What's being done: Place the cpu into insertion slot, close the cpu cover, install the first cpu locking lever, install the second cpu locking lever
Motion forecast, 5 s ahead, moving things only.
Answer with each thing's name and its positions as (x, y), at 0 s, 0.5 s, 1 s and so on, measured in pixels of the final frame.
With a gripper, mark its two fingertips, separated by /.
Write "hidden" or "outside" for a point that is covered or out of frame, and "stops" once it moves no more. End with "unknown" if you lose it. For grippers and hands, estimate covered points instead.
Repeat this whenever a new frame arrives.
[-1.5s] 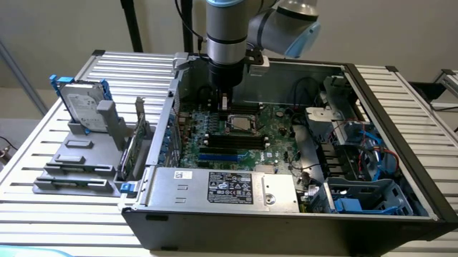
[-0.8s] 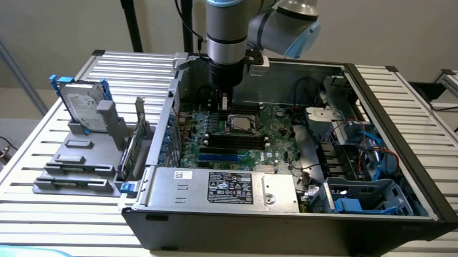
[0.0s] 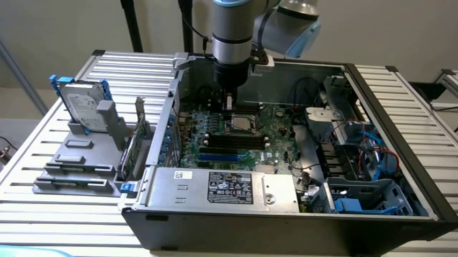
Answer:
first metal cpu locking lever: (240, 127) (248, 127) (257, 127) (261, 127) (261, 127) (261, 127) (261, 127) (261, 127) (261, 127) (259, 124) (256, 122)
gripper: (227, 120)/(227, 120) (236, 119)/(236, 119) (245, 116)/(245, 116) (255, 112)/(255, 112) (265, 111)/(265, 111) (274, 111)/(274, 111) (283, 111)/(283, 110) (285, 112)/(285, 112) (284, 114)/(284, 114) (280, 114)/(280, 114) (275, 113)/(275, 113)

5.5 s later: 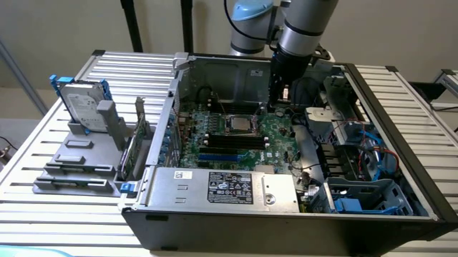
first metal cpu locking lever: (254, 120) (251, 121) (249, 121) (246, 122) (244, 122) (243, 124) (241, 125) (240, 127) (239, 129) stops
gripper: (270, 113)/(270, 113) (263, 112)/(263, 112) (255, 112)/(255, 111) (248, 111)/(248, 111) (239, 110)/(239, 110) (234, 112)/(234, 112) (232, 115)/(232, 115) (231, 119)/(231, 119) (230, 121)/(230, 121) (229, 123)/(229, 123) (228, 124)/(228, 124)

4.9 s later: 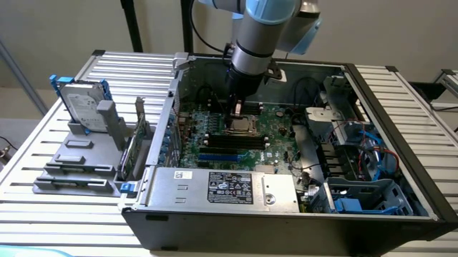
gripper: (228, 124)/(228, 124) (227, 125)/(227, 125) (227, 126)/(227, 126) (227, 123)/(227, 122) (224, 119)/(224, 119) (216, 117)/(216, 117) (213, 116)/(213, 116) stops

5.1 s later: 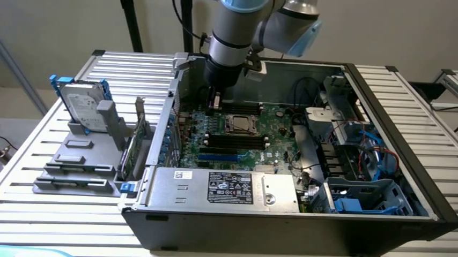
gripper: (209, 116)/(209, 116) (206, 113)/(206, 112) (206, 110)/(206, 110) (207, 108)/(207, 108) (208, 107)/(208, 107) (209, 106)/(209, 106) (210, 106)/(210, 106) (210, 104)/(210, 104) (211, 102)/(211, 102) stops

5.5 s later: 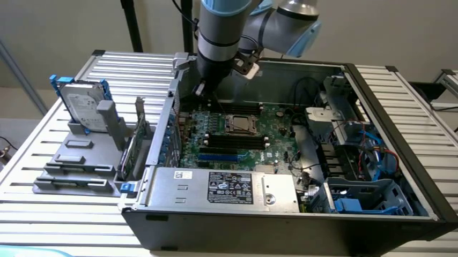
second metal cpu locking lever: (221, 105) (222, 105) (222, 104) (223, 104) (226, 104) (228, 104) (233, 106) stops
gripper: (209, 99)/(209, 98) (210, 96)/(210, 96) (211, 96)/(211, 96) (214, 96)/(214, 96) (218, 96)/(218, 96) (224, 96)/(224, 96) (229, 97)/(229, 97) (229, 100)/(229, 99) (229, 103)/(229, 102) (228, 105)/(229, 105) (228, 108)/(228, 108)

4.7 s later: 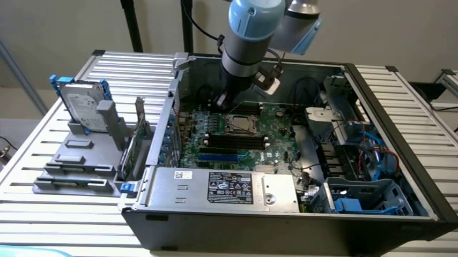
gripper: (228, 106)/(228, 106) (228, 109)/(228, 109) (228, 111)/(228, 111) (228, 111)/(228, 111) (228, 112)/(228, 112) (229, 112)/(229, 112) (231, 112)/(231, 112) (233, 113)/(233, 112) stops

